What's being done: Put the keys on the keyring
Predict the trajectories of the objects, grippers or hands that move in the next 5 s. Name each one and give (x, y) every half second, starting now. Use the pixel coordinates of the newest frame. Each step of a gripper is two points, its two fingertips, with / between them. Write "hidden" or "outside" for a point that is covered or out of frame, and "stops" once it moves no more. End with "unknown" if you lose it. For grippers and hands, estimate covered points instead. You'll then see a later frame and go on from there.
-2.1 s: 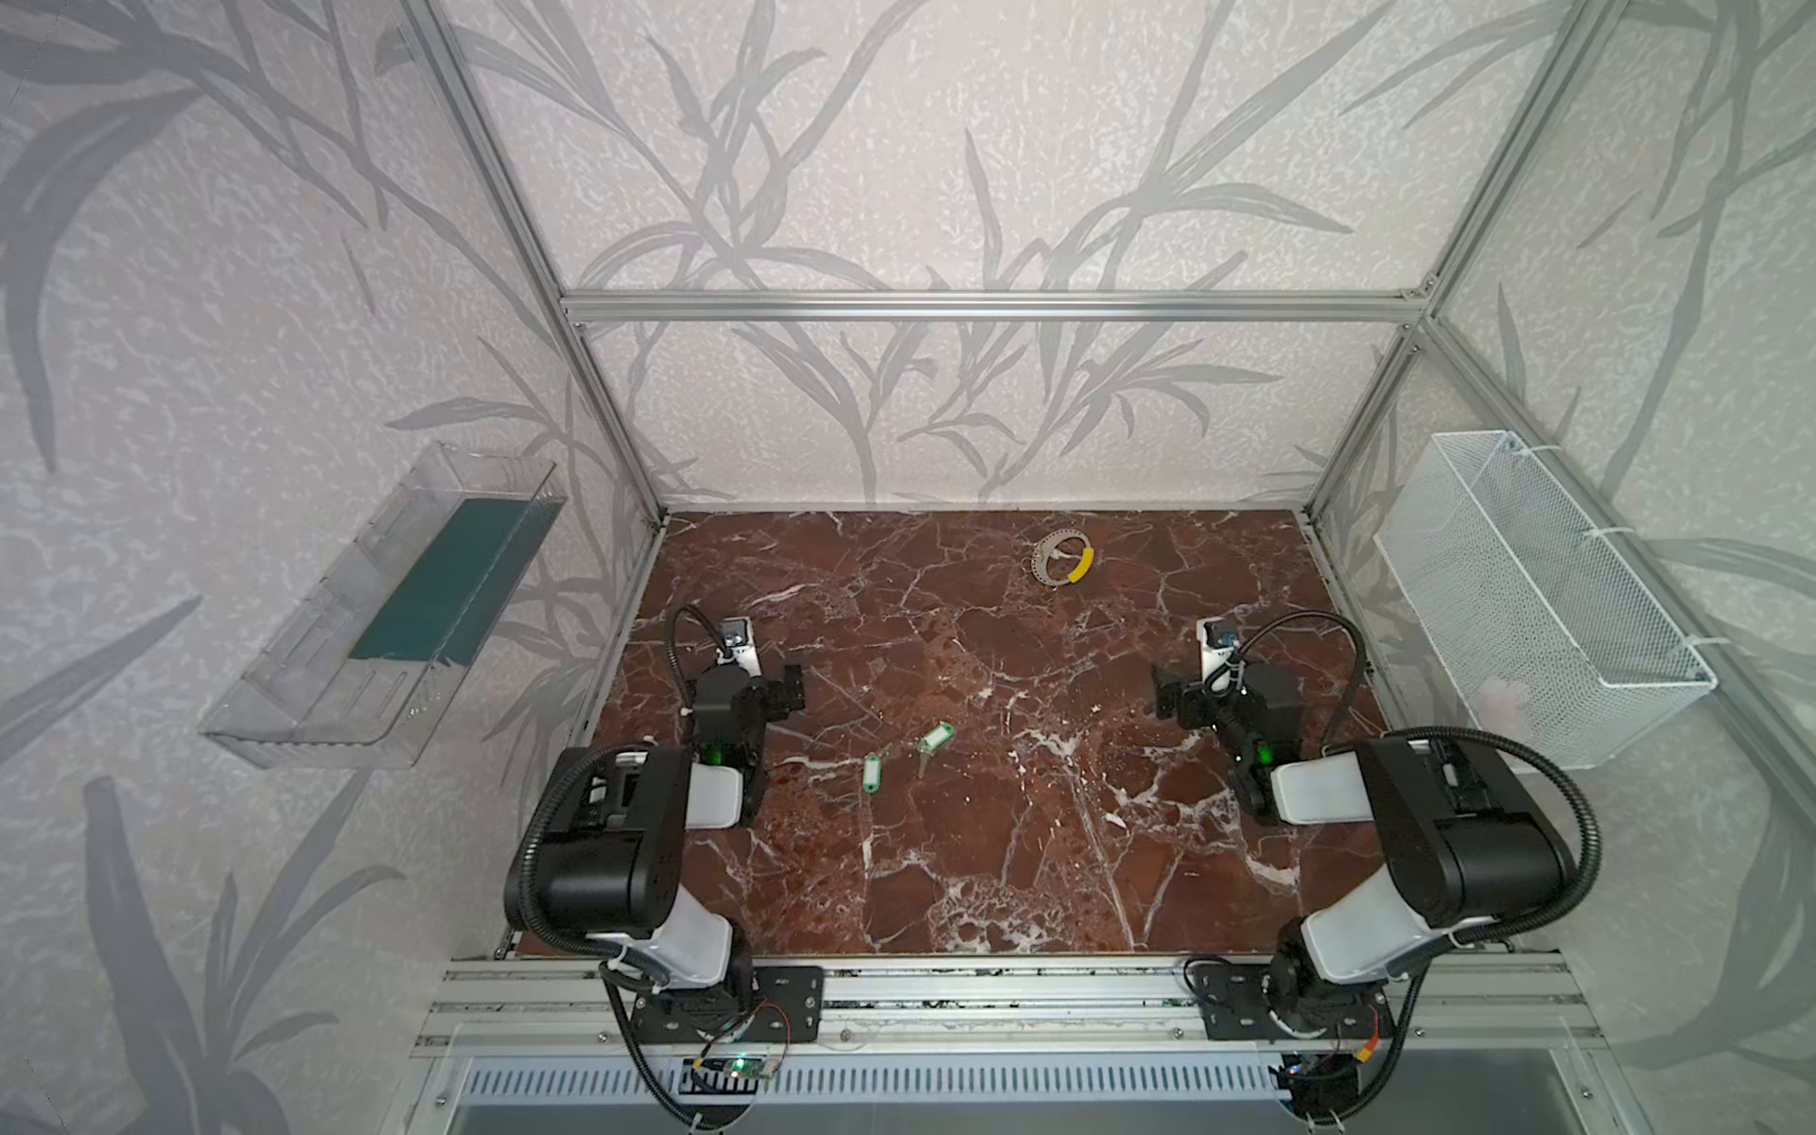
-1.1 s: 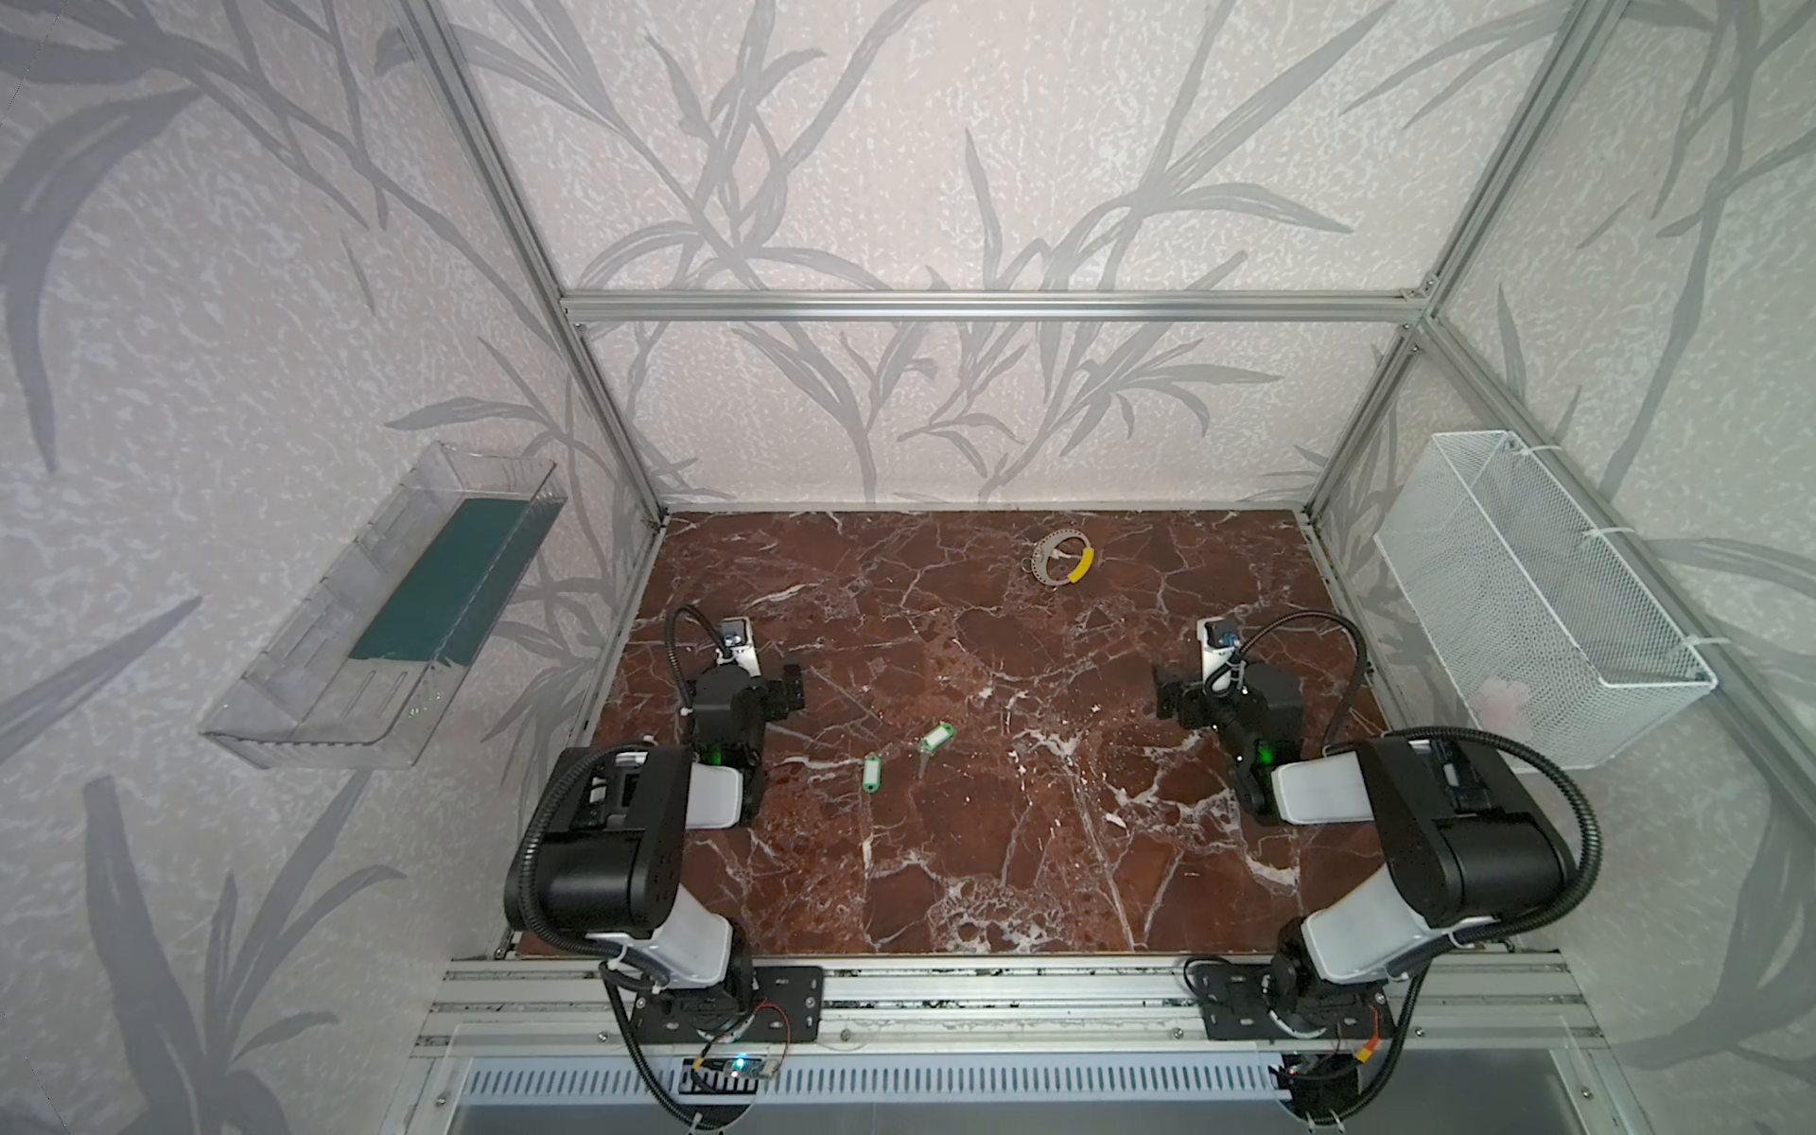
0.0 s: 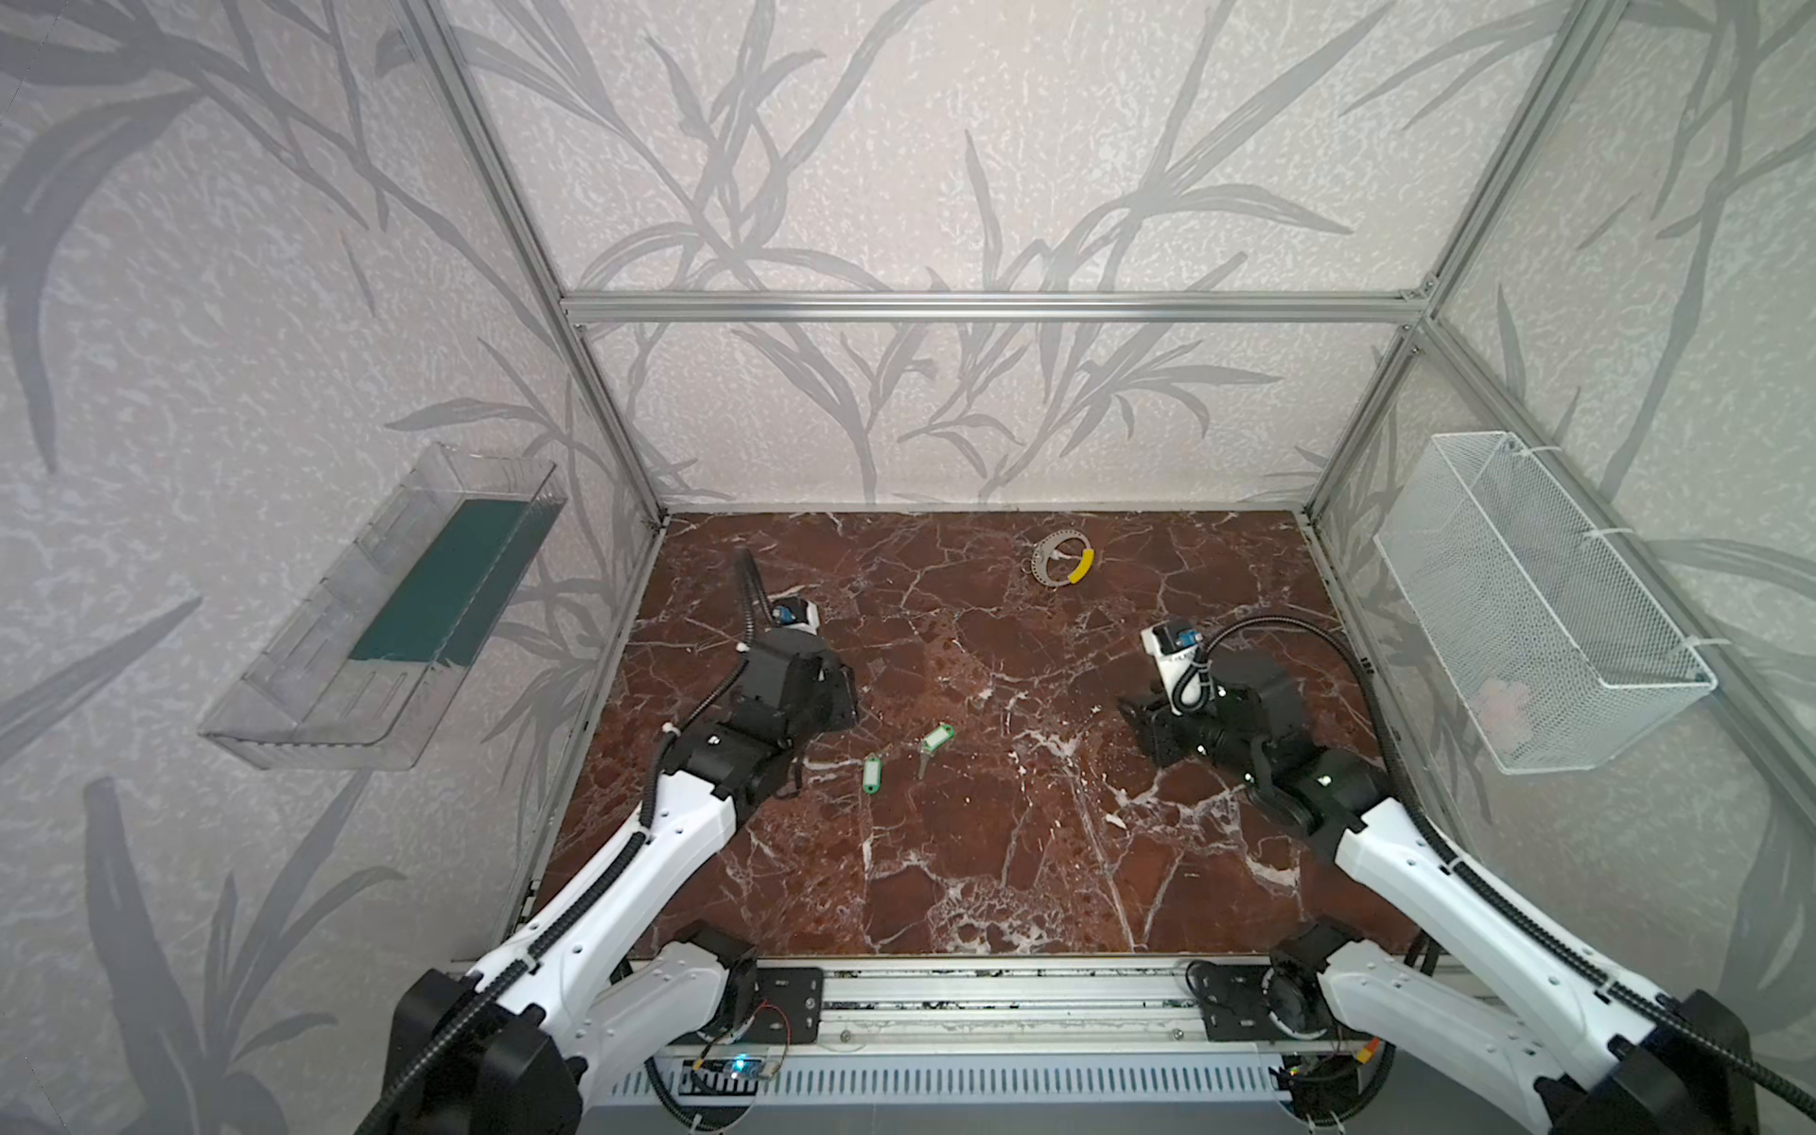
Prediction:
metal keyring with yellow sleeve: (1061, 556) (1061, 556) (1061, 556) (1061, 556) (1061, 556) hidden (1061, 556) (1061, 556) hidden (1061, 576) (1059, 611)
left gripper: (854, 690)/(828, 678) (928, 724)/(908, 712) (948, 695)/(925, 687) (931, 664)/(905, 658) (922, 661)/(897, 658) (917, 667)/(891, 664) (919, 670)/(894, 667) (922, 672)/(897, 670) (922, 678)/(897, 675) (921, 686)/(896, 682) (930, 693)/(907, 687)
right gripper: (1121, 707)/(1146, 695) (1118, 738)/(1141, 724) (1087, 670)/(1112, 658) (1039, 570)/(1056, 559) (1024, 559)/(1044, 550) (1030, 570)/(1050, 562) (1036, 587)/(1058, 582) (1027, 565)/(1047, 559) (1021, 573)/(1041, 567) (1048, 614)/(1065, 608) (1068, 659)/(1085, 654)

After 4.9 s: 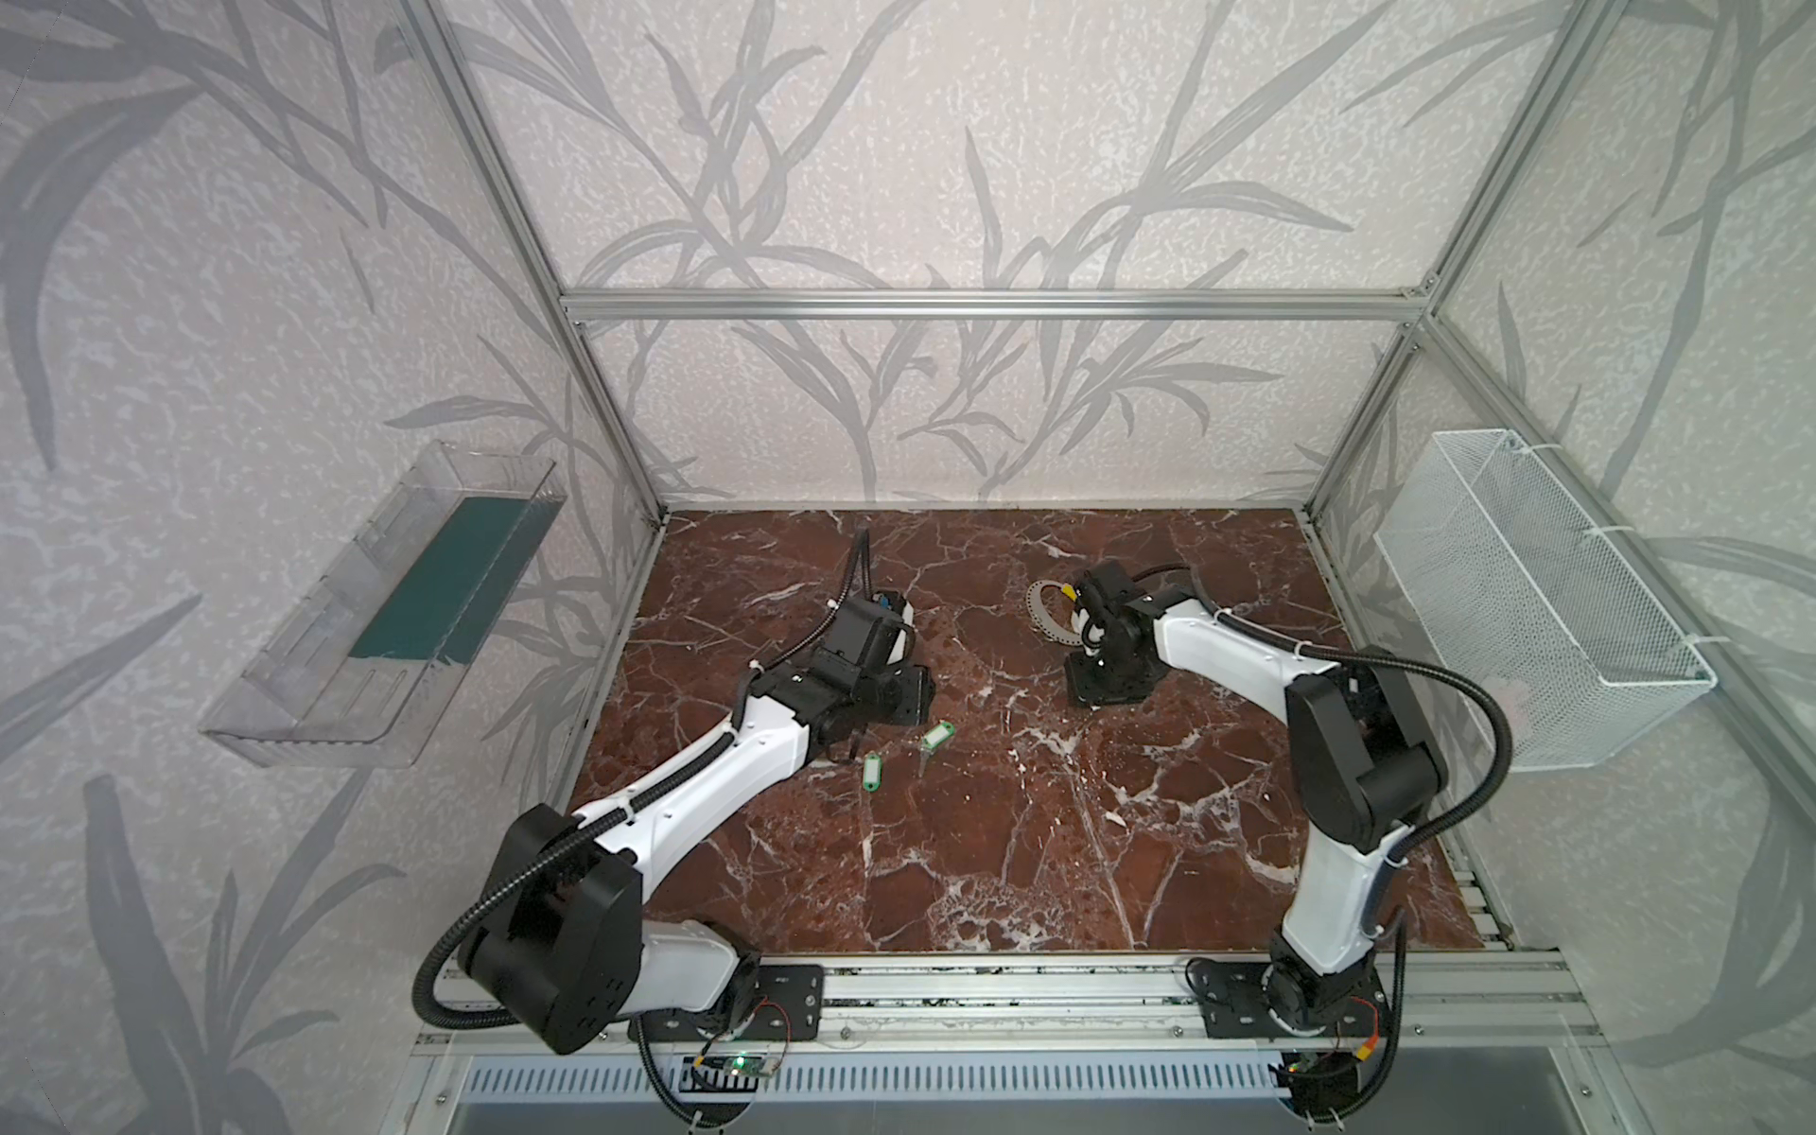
right gripper: (1073, 675)/(1090, 670) (1050, 596)/(1067, 590) (1040, 610)/(1057, 604) (1031, 624)/(1048, 619) (1021, 613)/(1039, 607) (1030, 619)/(1045, 611) (1030, 625)/(1044, 616) (1031, 634)/(1042, 624) stops

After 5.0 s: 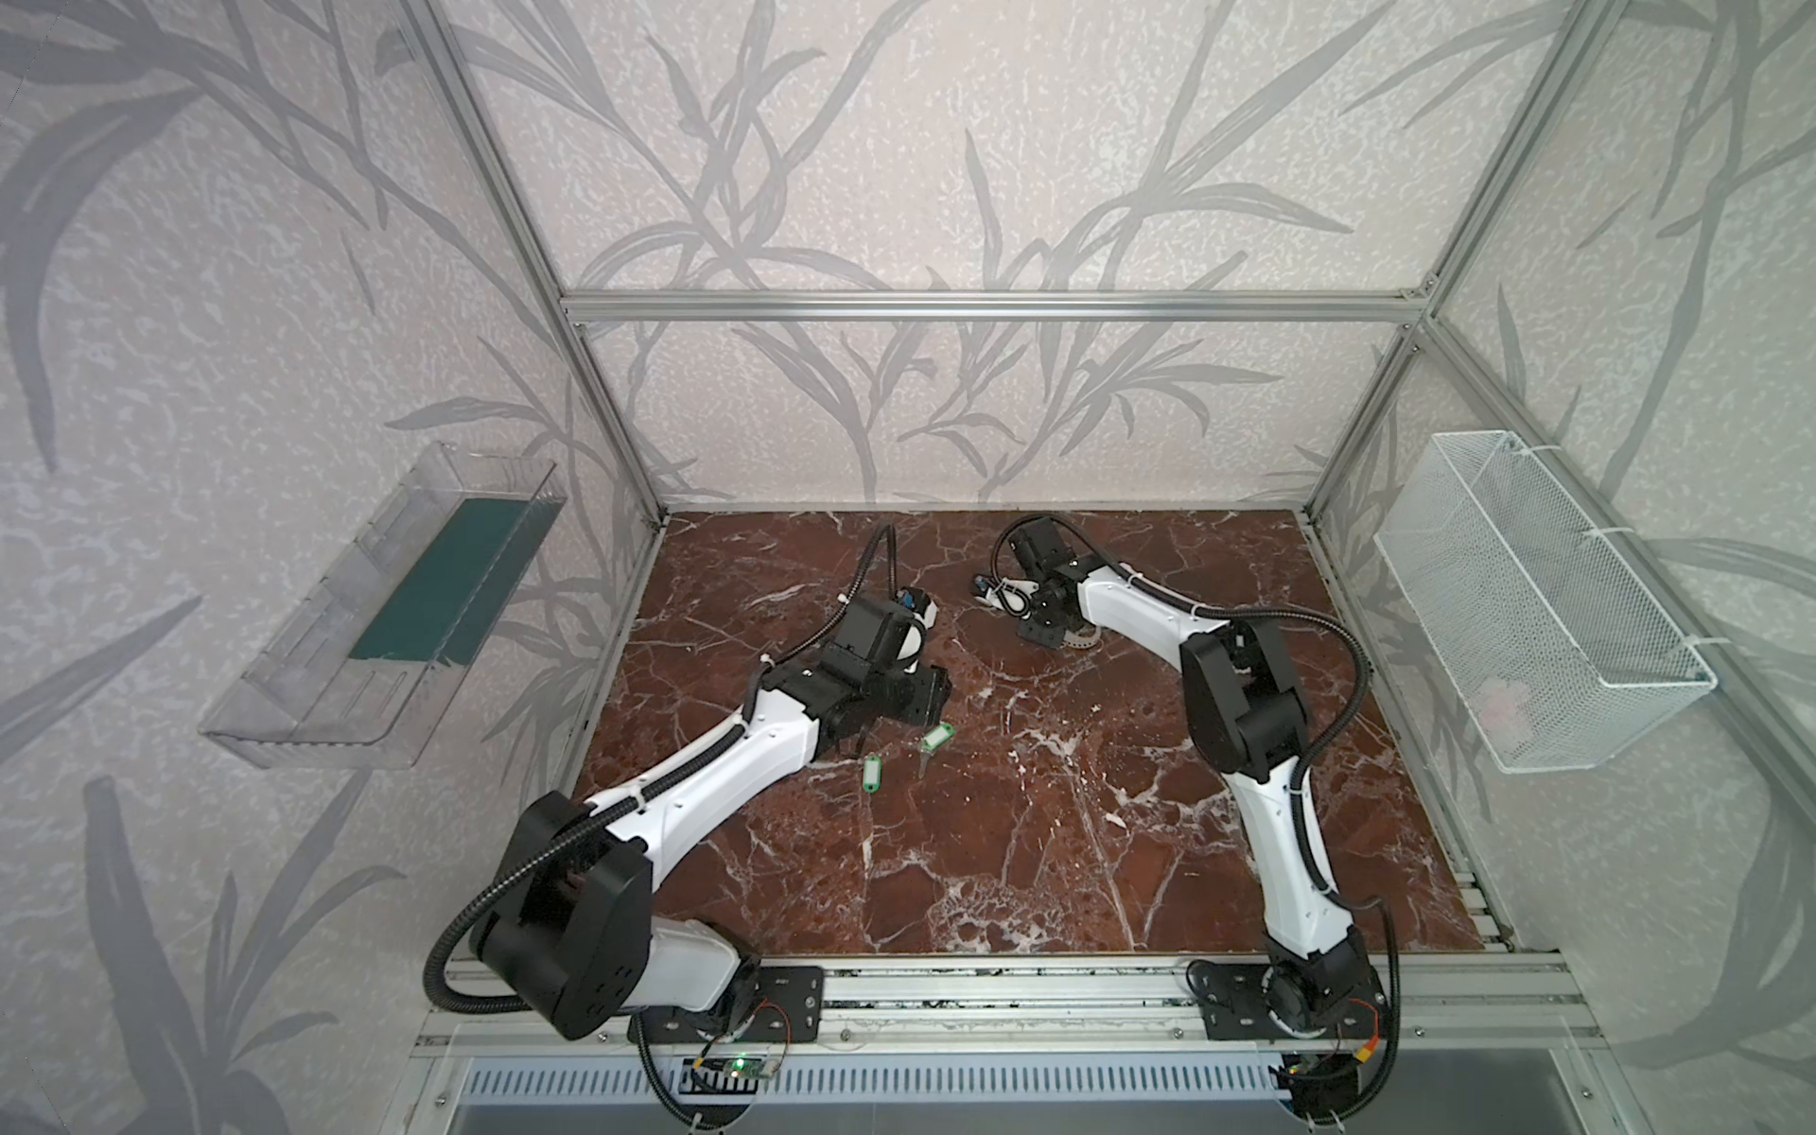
metal keyring with yellow sleeve: (1067, 621) (1070, 621) (1078, 648) (1067, 697) (1046, 732) (1030, 749) (1021, 752) (1027, 749) (1030, 752) stops
left gripper: (948, 690)/(925, 681) (948, 690)/(925, 681) (953, 692)/(936, 681) (981, 709)/(969, 697) (999, 712)/(990, 699) (1020, 717)/(1014, 705) (1033, 732)/(1030, 721) (1039, 726)/(1036, 715) (1044, 729)/(1041, 718) stops
right gripper: (1036, 638)/(1039, 633) (1041, 636)/(1044, 630) (1055, 657)/(1057, 651) (1070, 689)/(1072, 683) (1066, 709)/(1066, 703) (1044, 717)/(1044, 711) (1033, 724)/(1033, 718) (1033, 724)/(1033, 718) (1033, 724)/(1033, 718) (1058, 733)/(1059, 718) (1081, 734)/(1083, 720)

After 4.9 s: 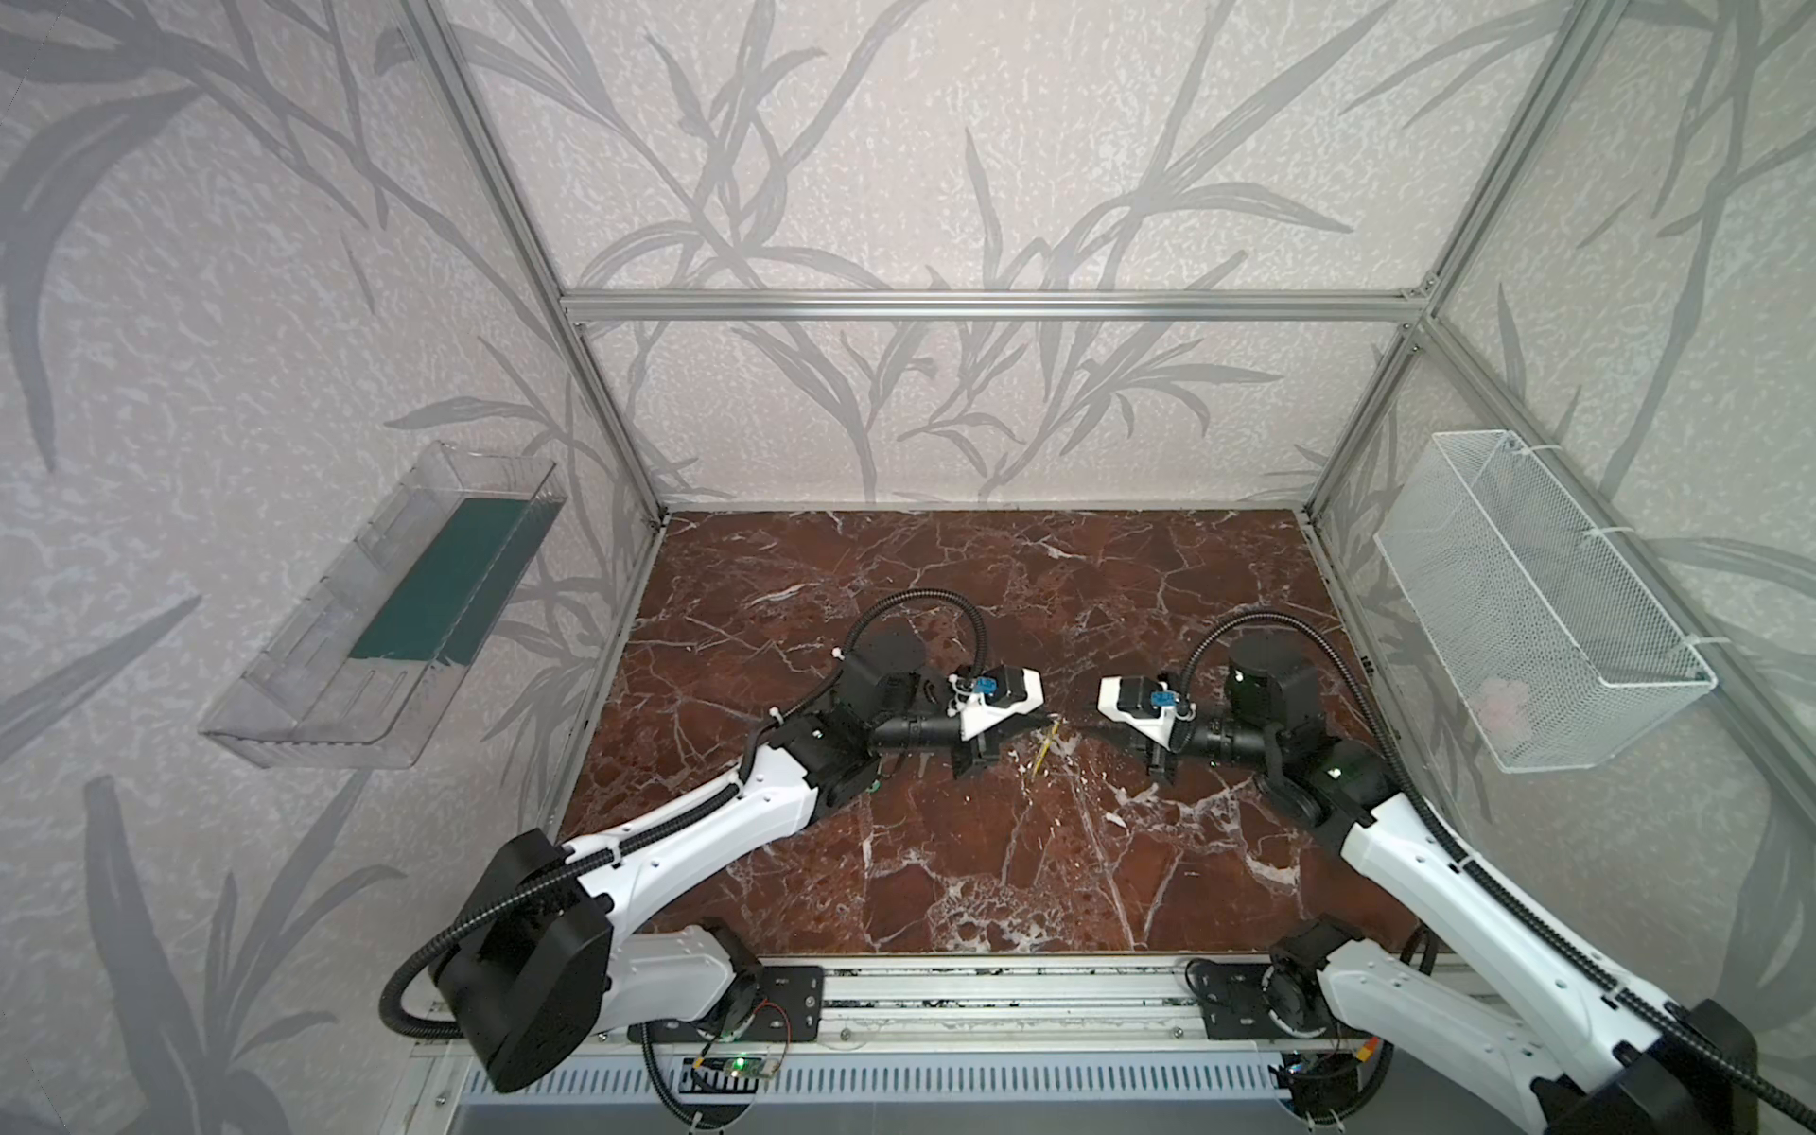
left gripper: (1053, 721)/(1053, 715) (1056, 718)/(1056, 712) (1057, 722)/(1057, 717) (1058, 727)/(1058, 721) (1061, 732)/(1061, 726) (1067, 738)/(1067, 731) (1073, 744)/(1073, 736) (1077, 735)/(1077, 728) (1080, 717)/(1080, 711) (1083, 704)/(1083, 698) (1086, 703)/(1086, 697)

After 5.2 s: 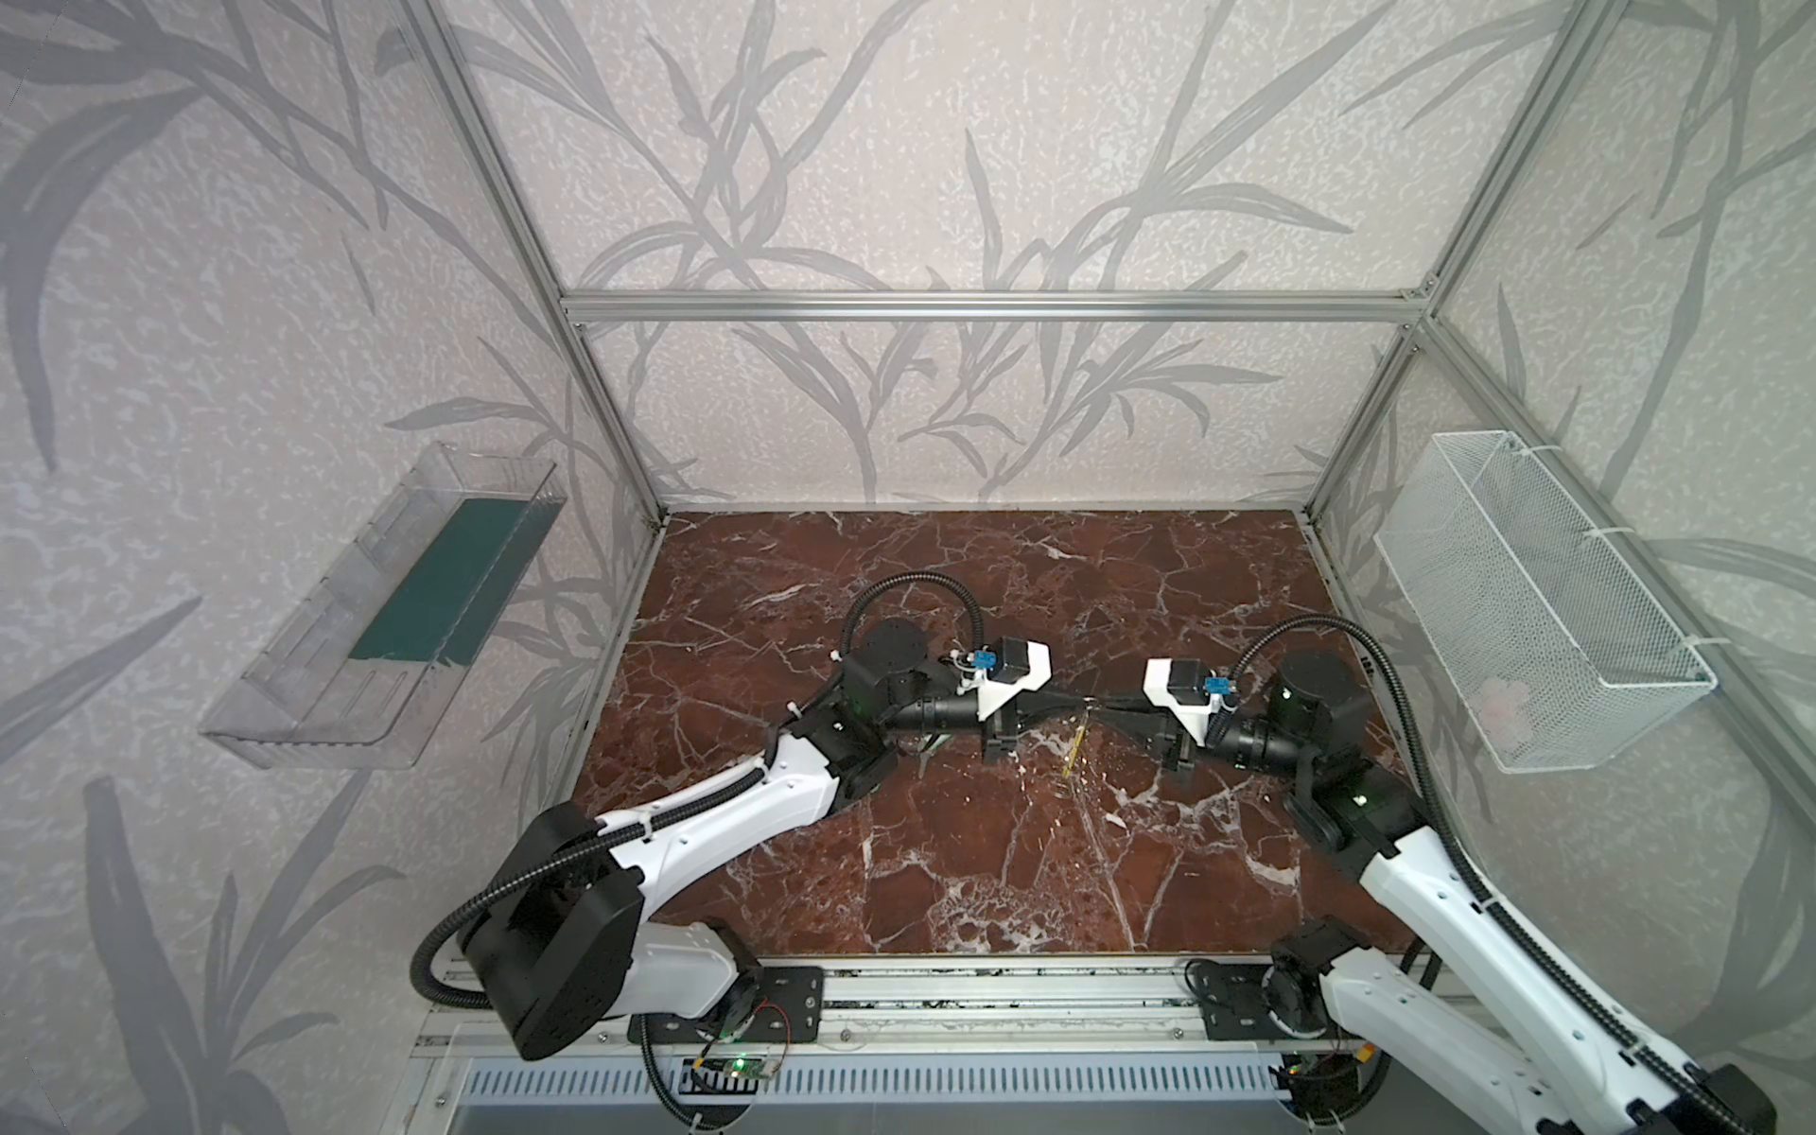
metal keyring with yellow sleeve: (1073, 738) (1071, 738) (1075, 741) (1076, 752) (1078, 752) (1078, 746) (1079, 743) (1061, 741) (950, 715) (905, 687) (906, 683)
left gripper: (1087, 704)/(1087, 698) (1087, 705)/(1087, 699) (1088, 713)/(1088, 707) (1096, 728)/(1096, 722) (1098, 734)/(1098, 728) (1098, 732)/(1098, 726) (1096, 712)/(1096, 706) (1084, 704)/(1084, 698) (970, 678)/(968, 672) (914, 655)/(911, 650) (913, 653)/(910, 647)
right gripper: (1093, 712)/(1093, 707) (1093, 713)/(1093, 708) (1096, 721)/(1096, 715) (1100, 732)/(1100, 727) (1096, 735)/(1096, 729) (1095, 735)/(1095, 729) (1112, 743)/(1115, 730) (1112, 726)/(1115, 712) (1041, 752)/(1053, 735) (950, 763)/(962, 746) (937, 755)/(949, 740)

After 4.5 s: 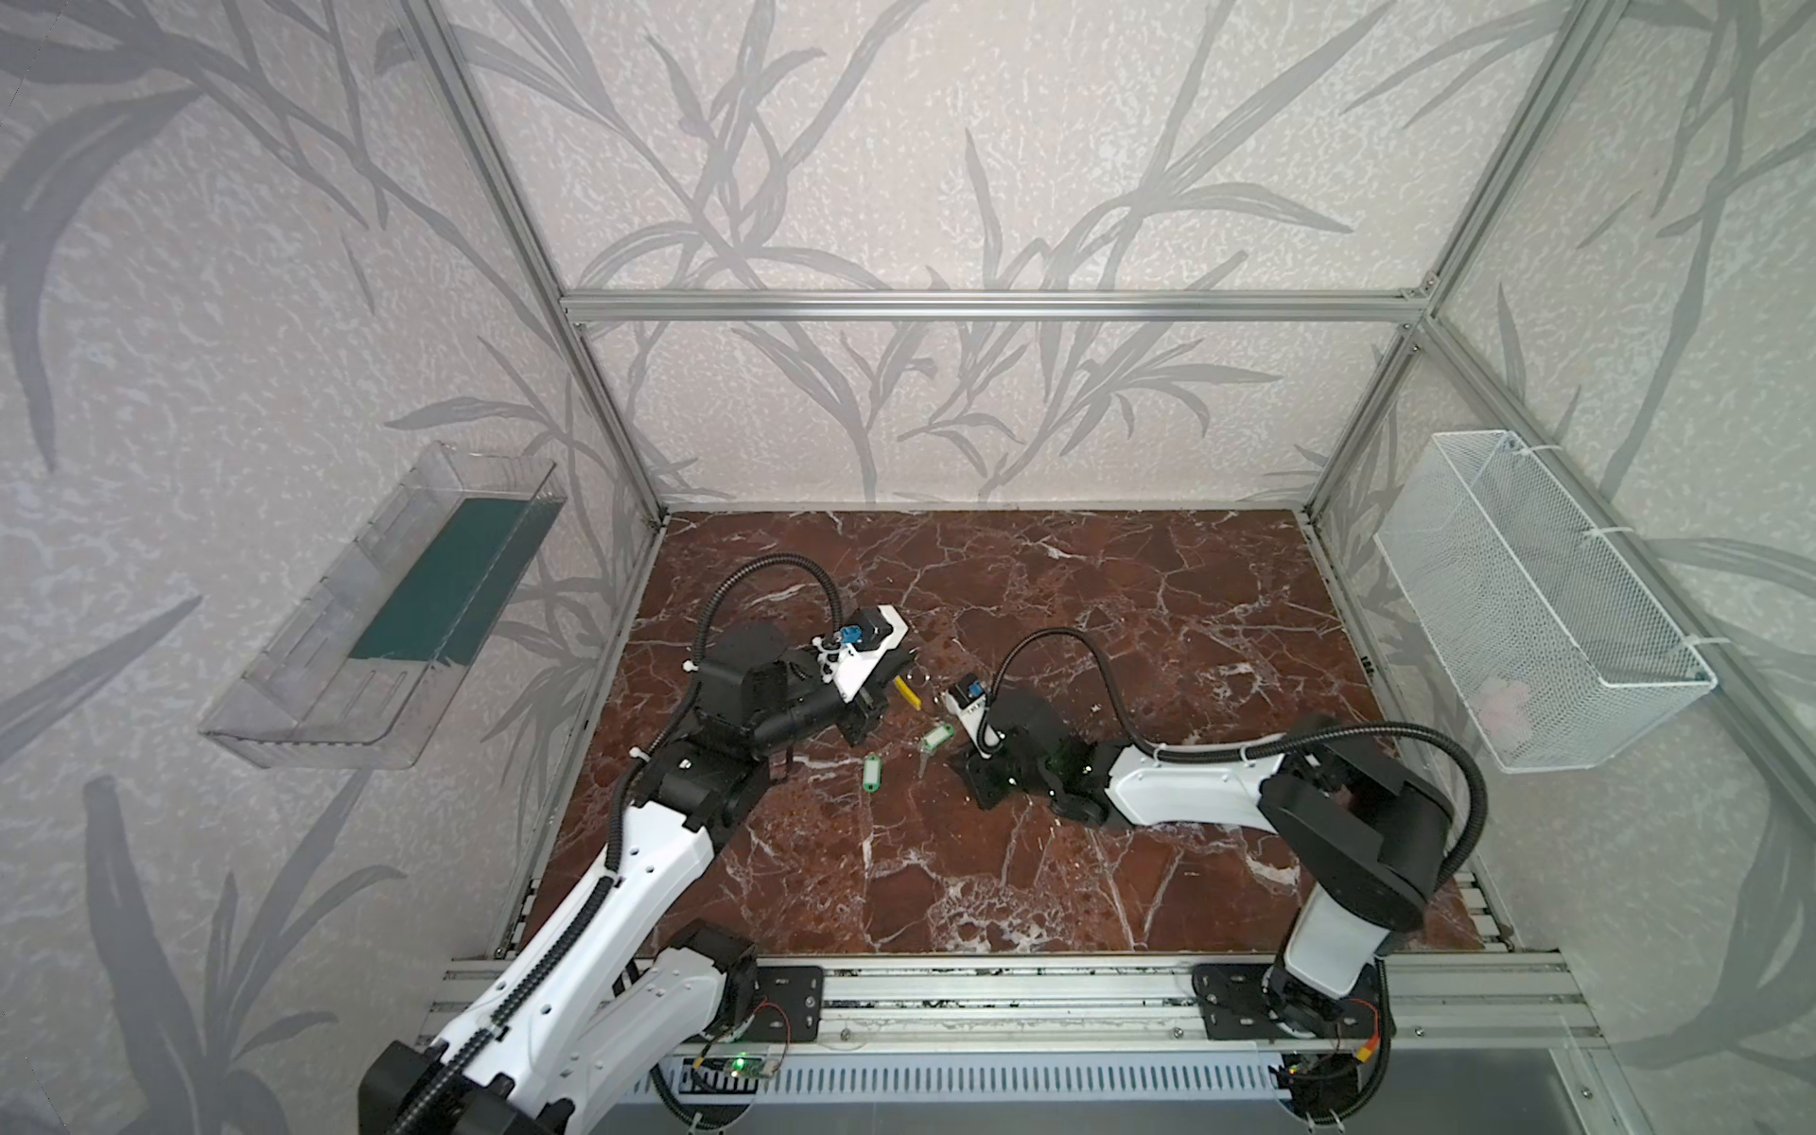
metal keyring with yellow sleeve: (905, 687) (906, 683) (908, 680) (911, 683) (917, 685) (923, 686) (925, 695) (954, 730) (990, 754) (1009, 761) (1021, 766)
key with green tag: (934, 741) hidden hidden hidden hidden (996, 792) (1011, 793) (1028, 783) (1029, 773) (1030, 765) (1036, 755)
left gripper: (914, 655)/(911, 650) (913, 653)/(910, 647) (911, 651)/(908, 645) (913, 650)/(910, 644) (917, 648)/(914, 642) (921, 649)/(918, 643) (926, 658)/(923, 653) (959, 693)/(956, 687) (999, 719)/(997, 713) (1019, 727)/(1017, 721) (1030, 732)/(1027, 726)
right gripper: (950, 763)/(962, 746) (937, 755)/(949, 740) (924, 747)/(936, 734) (921, 742)/(929, 734) (938, 749)/(941, 743) (972, 763)/(974, 758) (1006, 772)/(1009, 767) (1032, 763)/(1035, 757) (1038, 753)/(1041, 747) (1037, 747)/(1040, 741) (1039, 738)/(1041, 732)

